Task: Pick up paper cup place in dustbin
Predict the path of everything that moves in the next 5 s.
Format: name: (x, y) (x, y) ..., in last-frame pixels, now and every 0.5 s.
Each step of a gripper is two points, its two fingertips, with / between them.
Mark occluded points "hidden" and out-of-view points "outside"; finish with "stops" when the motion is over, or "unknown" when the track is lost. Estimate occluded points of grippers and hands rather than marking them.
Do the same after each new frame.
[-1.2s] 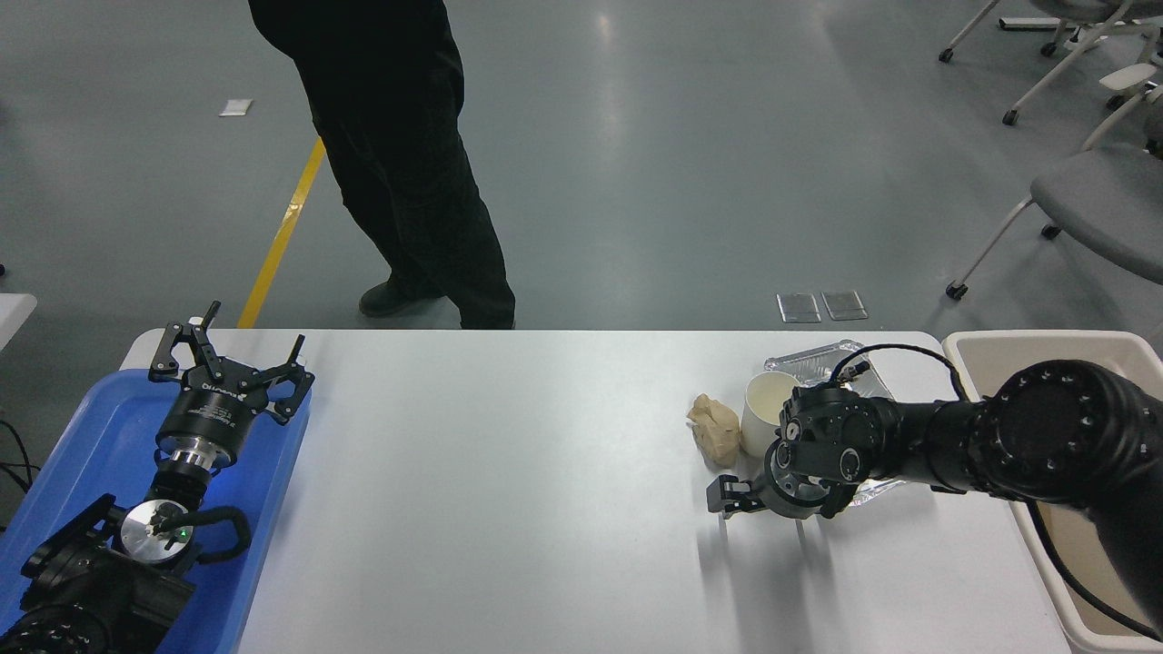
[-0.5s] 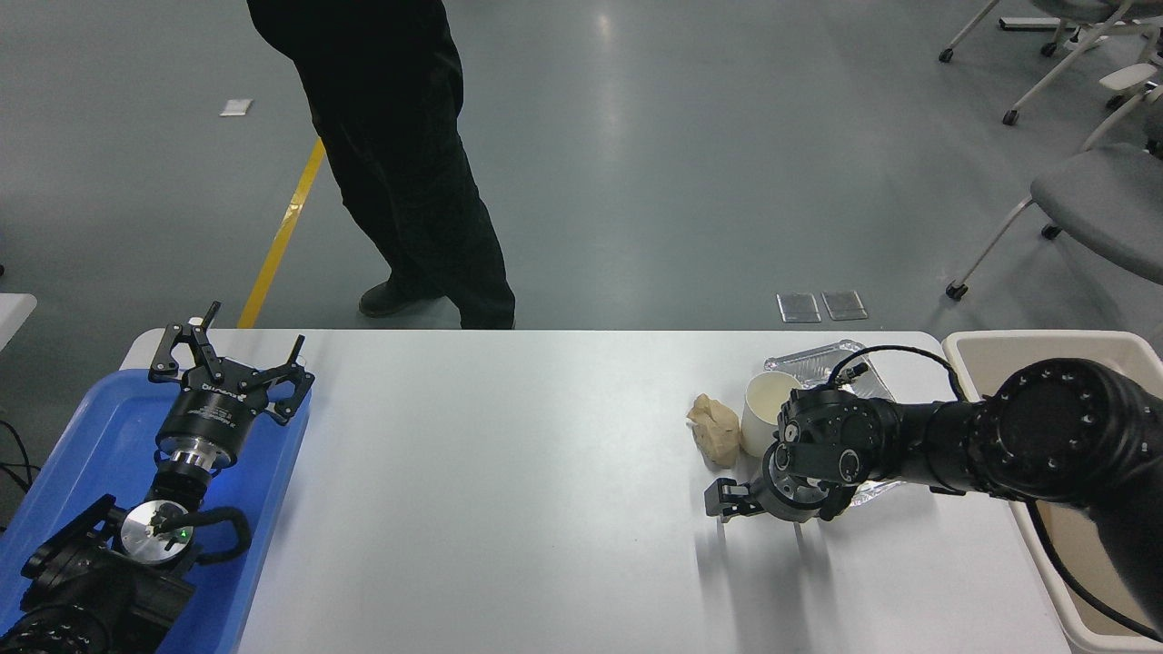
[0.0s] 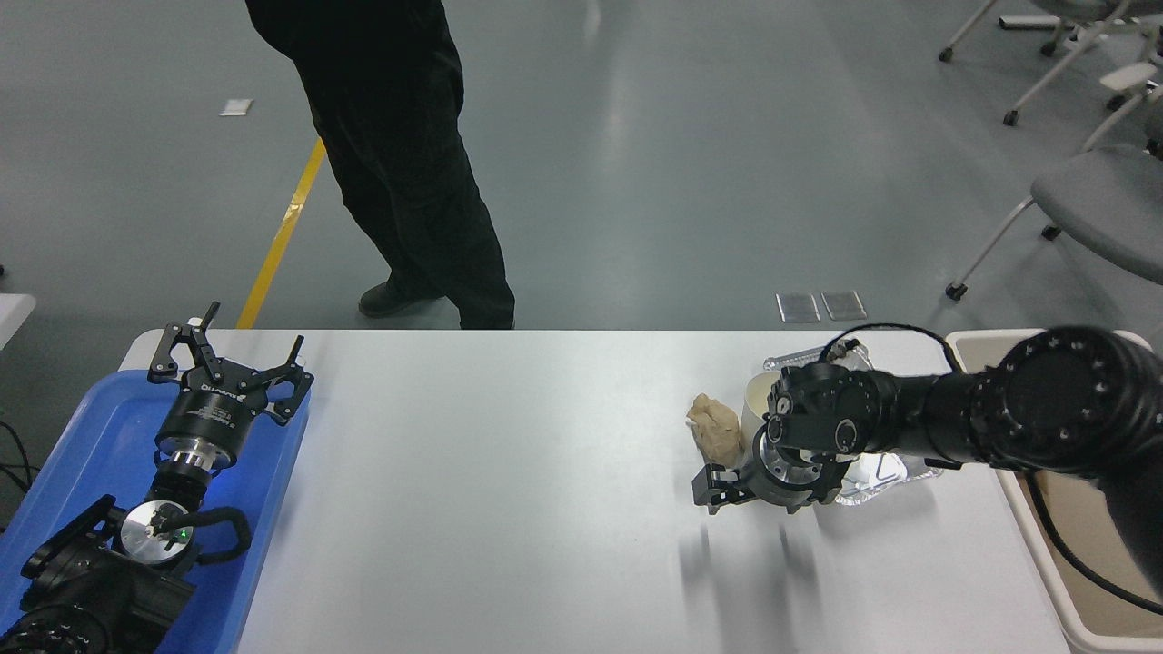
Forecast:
white paper cup: (772, 414) (772, 414) (772, 414) (772, 414) (772, 414) (772, 414) (772, 414) (776, 415) (783, 416) (791, 407) (805, 369)
robot's right gripper: (722, 510)/(794, 510) (687, 461)/(765, 448) (732, 348)/(819, 331) (757, 299)/(849, 283) (753, 297)/(839, 293) (750, 356)/(825, 356) (778, 382)/(848, 383) (803, 400)/(825, 401) (817, 414)/(817, 414) (824, 405)/(824, 405) (847, 355)/(847, 355)

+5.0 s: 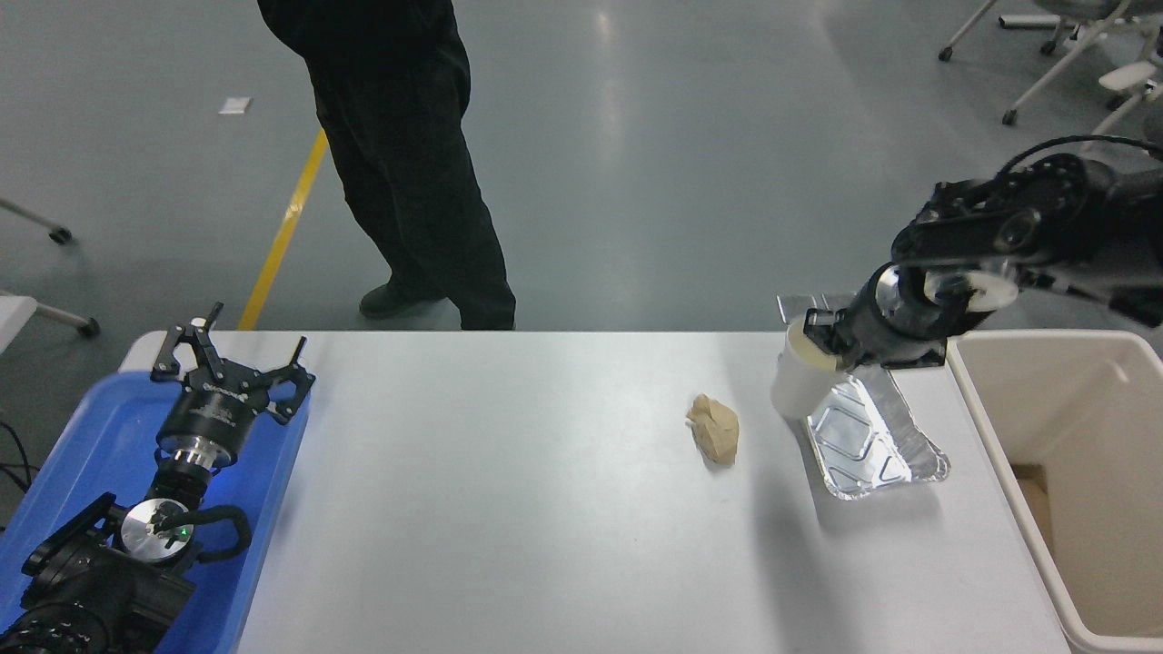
white paper cup: (805, 371) (812, 301) (859, 256) (1028, 268) (1159, 327) hidden hidden (1141, 469) hidden hidden hidden
robot's right gripper: (847, 356)/(847, 356) (857, 277)/(857, 277) (886, 244)/(886, 244) (1101, 262)/(1101, 262) outside outside outside outside outside (1086, 312)/outside (921, 252)/(1023, 272)

